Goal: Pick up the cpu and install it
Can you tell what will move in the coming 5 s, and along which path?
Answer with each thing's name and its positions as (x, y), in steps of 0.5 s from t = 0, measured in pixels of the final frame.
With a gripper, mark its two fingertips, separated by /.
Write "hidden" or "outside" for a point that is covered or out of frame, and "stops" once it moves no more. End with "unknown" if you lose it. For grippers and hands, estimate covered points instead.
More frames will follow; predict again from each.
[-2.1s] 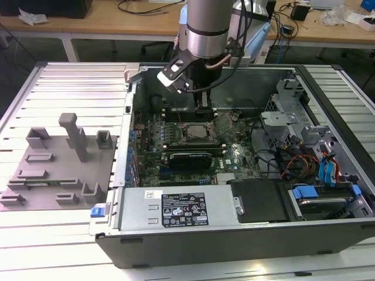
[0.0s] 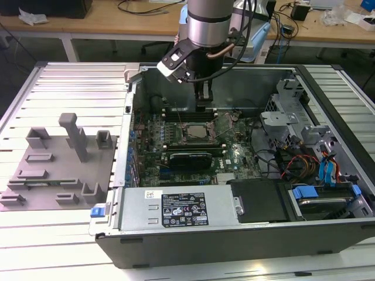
gripper: (199, 111)/(199, 111) (199, 112)/(199, 112) (199, 112)/(199, 112) (200, 112)/(200, 112) (207, 112)/(207, 112) (210, 112)/(210, 112) (214, 112)/(214, 112) (219, 112)/(219, 112) (229, 112)/(229, 112) (237, 112)/(237, 112) (242, 113)/(242, 113)

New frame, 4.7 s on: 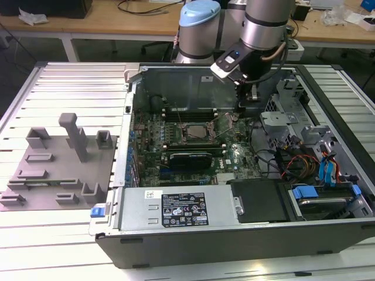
gripper: (239, 112)/(239, 112) (242, 114)/(242, 114) (242, 116)/(242, 116) (241, 117)/(241, 117) (240, 121)/(240, 121) (239, 123)/(239, 122) (239, 123)/(239, 122) (238, 123)/(238, 122) (237, 122)/(237, 122) stops

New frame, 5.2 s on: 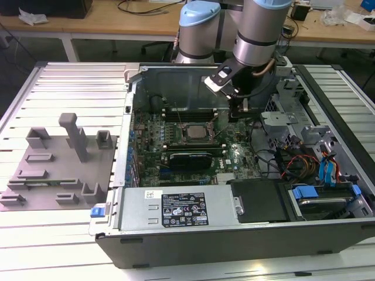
metal CPU socket retention bracket: (219, 124) (215, 122) (211, 121) (209, 121) (202, 128) (197, 132) stops
gripper: (232, 122)/(232, 122) (227, 122)/(227, 122) (221, 121)/(221, 121) (217, 121)/(217, 121) (215, 121)/(215, 121) (214, 121)/(214, 121) (214, 121)/(214, 121) (210, 122)/(210, 122) (204, 124)/(204, 123) (199, 126)/(199, 126) (199, 126)/(199, 126)

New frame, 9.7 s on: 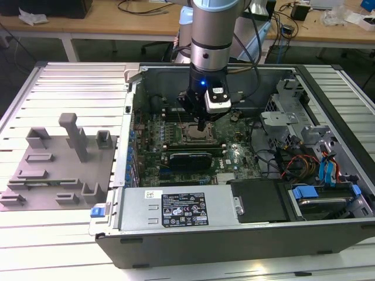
gripper: (201, 130)/(201, 130) (202, 130)/(201, 130) (202, 130)/(202, 130) (202, 130)/(202, 130) (198, 129)/(198, 129) (196, 129)/(196, 129) (197, 127)/(196, 127) stops

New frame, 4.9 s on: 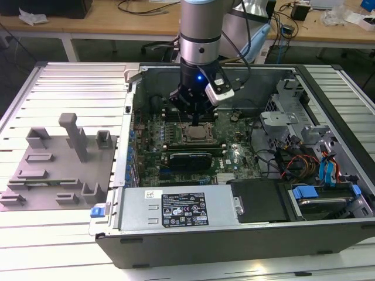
gripper: (196, 125)/(195, 125) (192, 124)/(192, 124) (189, 124)/(189, 124) (186, 124)/(185, 124) (182, 124)/(182, 124) (174, 123)/(174, 123) (174, 117)/(174, 117) stops

